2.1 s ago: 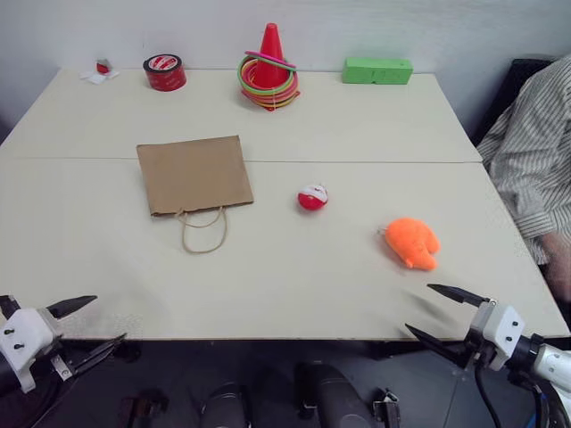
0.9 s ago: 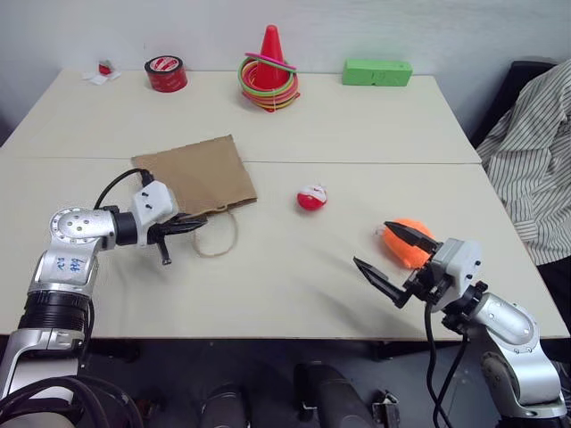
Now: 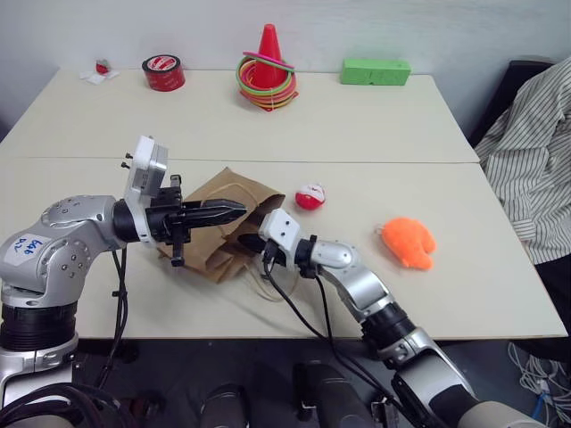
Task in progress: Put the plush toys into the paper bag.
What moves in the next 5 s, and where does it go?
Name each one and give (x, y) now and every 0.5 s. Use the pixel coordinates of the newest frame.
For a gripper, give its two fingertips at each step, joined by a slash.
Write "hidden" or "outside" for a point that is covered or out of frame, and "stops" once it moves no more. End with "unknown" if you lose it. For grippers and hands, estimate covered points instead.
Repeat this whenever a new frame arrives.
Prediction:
brown paper bag: (222, 225) (214, 230) (217, 230) (226, 226) (218, 227) (213, 228) (204, 233) (195, 240) (186, 248) (189, 248) (201, 241)
orange plush toy: (408, 243) (402, 240) (405, 241) (413, 244) (403, 241) (397, 238) (348, 239) (275, 246) (202, 253) (214, 251) (219, 247)
red and white plush toy: (310, 197) (304, 196) (306, 197) (315, 198) (305, 197) (304, 197) (302, 196) (300, 195) (299, 194) (297, 194) (305, 195)
left gripper: (246, 208)/(246, 211) (225, 186)/(225, 190) (205, 158)/(206, 161) (225, 170)/(225, 174) (223, 174)/(224, 177) (214, 171)/(215, 175) (214, 172)/(215, 176) (217, 177)/(218, 181) (221, 182)/(222, 185) (216, 185)/(217, 188) (205, 184)/(206, 187)
right gripper: (238, 236)/(237, 240) (239, 247)/(238, 251) (250, 258)/(250, 261) (403, 260)/(374, 285) (467, 266)/(426, 288) (415, 229)/(393, 244) (351, 230)/(341, 239) (275, 233)/(267, 245) (198, 237)/(193, 251) (217, 217)/(210, 259) (368, 237)/(351, 273)

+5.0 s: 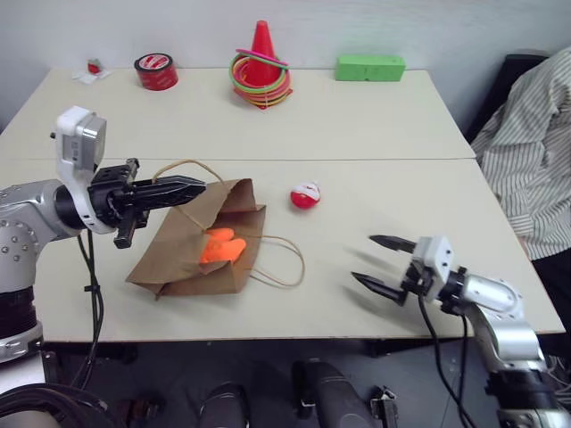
brown paper bag: (201, 241) (190, 245) (189, 245) (186, 246) (175, 251) (168, 257) (178, 251) (201, 243) (223, 234) (254, 215) (254, 213)
orange plush toy: (219, 247) (211, 250) (209, 250) (207, 249) (201, 250) (198, 256) (204, 253) (216, 249) (227, 245) (266, 224) (267, 222)
red and white plush toy: (305, 195) (294, 195) (293, 197) (257, 212) (208, 225) (201, 234) (204, 230) (218, 223) (232, 217) (264, 200) (262, 201)
left gripper: (205, 184)/(206, 187) (199, 181)/(200, 185) (194, 179)/(195, 182) (193, 180)/(194, 183) (196, 185)/(197, 189) (198, 192)/(199, 196) (196, 191)/(197, 195) (194, 182)/(195, 185) (192, 172)/(193, 176) (195, 156)/(198, 163) (165, 167)/(178, 192)
right gripper: (368, 237)/(351, 273) (349, 215)/(335, 241) (299, 196)/(296, 208) (254, 205)/(252, 215) (204, 216)/(201, 232) (219, 223)/(217, 250) (263, 222)/(262, 247) (283, 219)/(281, 234) (302, 217)/(301, 220) (329, 159)/(329, 162) (362, 178)/(364, 185)

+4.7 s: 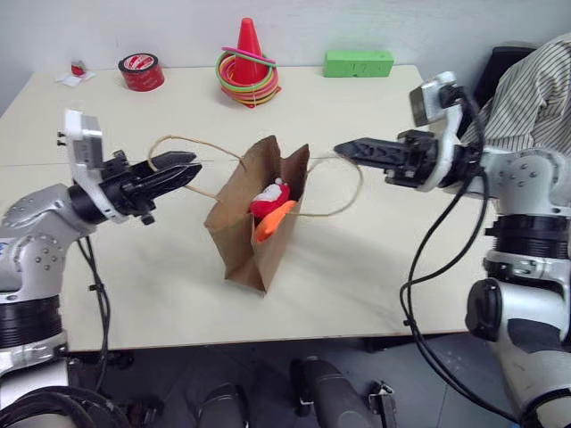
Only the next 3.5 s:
brown paper bag: (258, 214) (251, 213) (259, 214) (252, 214) (257, 212) (277, 239) stops
orange plush toy: (272, 222) (263, 221) (270, 221) (259, 218) hidden hidden hidden hidden
red and white plush toy: (270, 200) (257, 202) (264, 202) (255, 200) (260, 196) hidden hidden hidden
left gripper: (196, 155)/(202, 165) (144, 176)/(162, 210) (167, 228)/(193, 265) (221, 214)/(260, 244) (239, 214)/(253, 226) (242, 234)/(247, 239) (228, 226)/(234, 247) (151, 224)/(171, 259)
right gripper: (335, 147)/(335, 151) (381, 198)/(384, 209) (302, 246)/(301, 262) (252, 255)/(252, 259) (242, 257)/(242, 260) (355, 253)/(355, 256) (396, 242)/(390, 256) (421, 212)/(406, 249)

